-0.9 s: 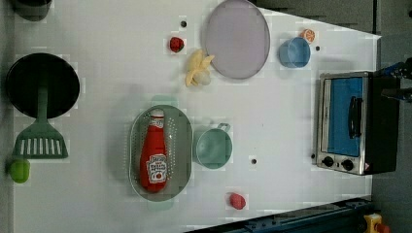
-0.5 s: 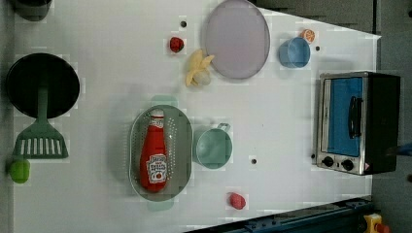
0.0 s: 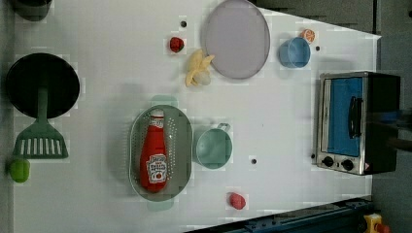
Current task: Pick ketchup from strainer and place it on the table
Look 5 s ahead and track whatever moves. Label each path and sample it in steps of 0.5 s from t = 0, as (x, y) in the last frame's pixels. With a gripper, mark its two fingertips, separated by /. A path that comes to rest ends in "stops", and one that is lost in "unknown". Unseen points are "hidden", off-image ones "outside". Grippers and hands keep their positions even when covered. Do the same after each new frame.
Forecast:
red ketchup bottle: (154, 153) (154, 153) (154, 153) (154, 153) (154, 152) (153, 149) (167, 151) (205, 136) (259, 117) (316, 102) (295, 115)
robot gripper: (370, 117)/(388, 142) (245, 143)/(279, 152) (180, 156)/(204, 160) (154, 160)/(176, 162) (142, 160)/(164, 160) (140, 157)/(160, 158) (152, 158)/(171, 160) (189, 144)/(210, 148) (244, 123)/(265, 129) (303, 103)/(323, 110) (283, 116)/(300, 122)

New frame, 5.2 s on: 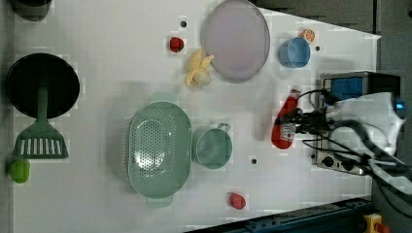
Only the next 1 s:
red ketchup bottle: (286, 120) (269, 121) (269, 121)
robot gripper: (276, 121)/(291, 127) (259, 123)/(276, 129) (279, 118)/(299, 130)

